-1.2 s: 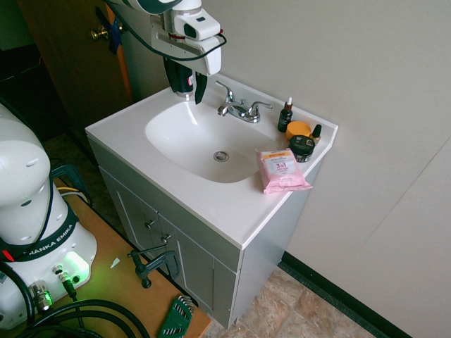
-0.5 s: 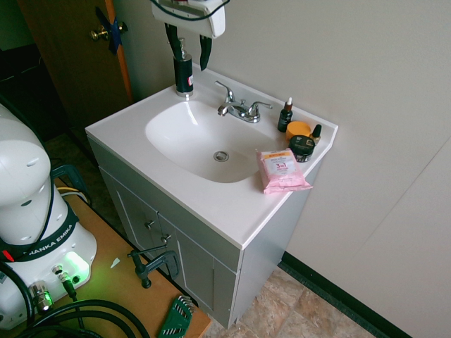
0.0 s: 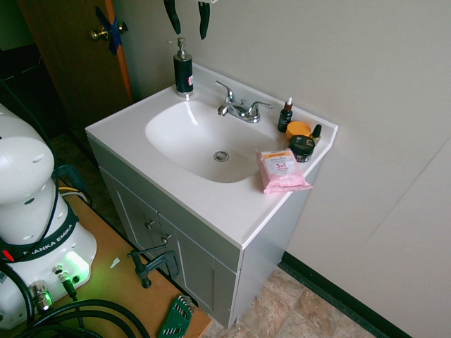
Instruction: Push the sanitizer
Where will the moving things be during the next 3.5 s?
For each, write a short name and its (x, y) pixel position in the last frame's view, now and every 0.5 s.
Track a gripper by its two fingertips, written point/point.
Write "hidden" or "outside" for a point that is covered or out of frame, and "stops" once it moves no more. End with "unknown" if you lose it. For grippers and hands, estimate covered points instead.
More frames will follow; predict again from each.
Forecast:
gripper: (205, 35)/(181, 30) (196, 29)/(176, 25) (187, 25)/(179, 24) (184, 34)/(182, 34) (182, 36)/(182, 36) (182, 41)/(182, 41) (196, 29)/(196, 29) (201, 65)/(196, 64)

